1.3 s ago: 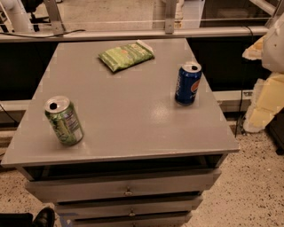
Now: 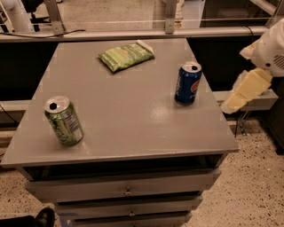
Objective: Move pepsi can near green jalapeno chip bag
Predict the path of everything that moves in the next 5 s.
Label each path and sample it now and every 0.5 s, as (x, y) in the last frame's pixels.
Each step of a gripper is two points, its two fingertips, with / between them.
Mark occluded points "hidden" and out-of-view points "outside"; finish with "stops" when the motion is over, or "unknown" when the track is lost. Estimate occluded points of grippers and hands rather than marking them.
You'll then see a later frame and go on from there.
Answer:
blue pepsi can: (188, 83) (188, 83) (188, 83) (188, 83) (188, 83) (186, 82) (185, 73) (187, 60) (178, 51) (164, 44) (157, 42)
white gripper with yellow fingers: (224, 109)/(241, 53) (208, 108)/(227, 61) (198, 107)/(217, 65) (188, 103)/(208, 68) (177, 96)/(195, 68) (175, 88)/(187, 70) (175, 78)/(184, 62) (176, 65)/(185, 49) (168, 56)/(177, 40) (155, 49)/(164, 33) (148, 47)/(157, 32)

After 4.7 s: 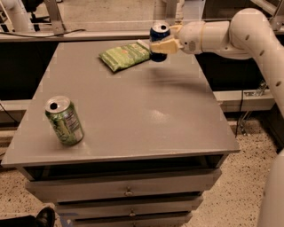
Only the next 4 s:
blue pepsi can: (159, 42) (157, 42) (157, 43) (158, 45) (159, 46) (160, 48) stops
white gripper with yellow fingers: (150, 47)/(159, 31) (148, 48)/(157, 32) (149, 48)/(158, 33) (150, 50)/(159, 35) (151, 51)/(159, 36) (151, 53)/(160, 37) (148, 60)/(166, 35) (152, 65)/(173, 35) (160, 65)/(183, 36)

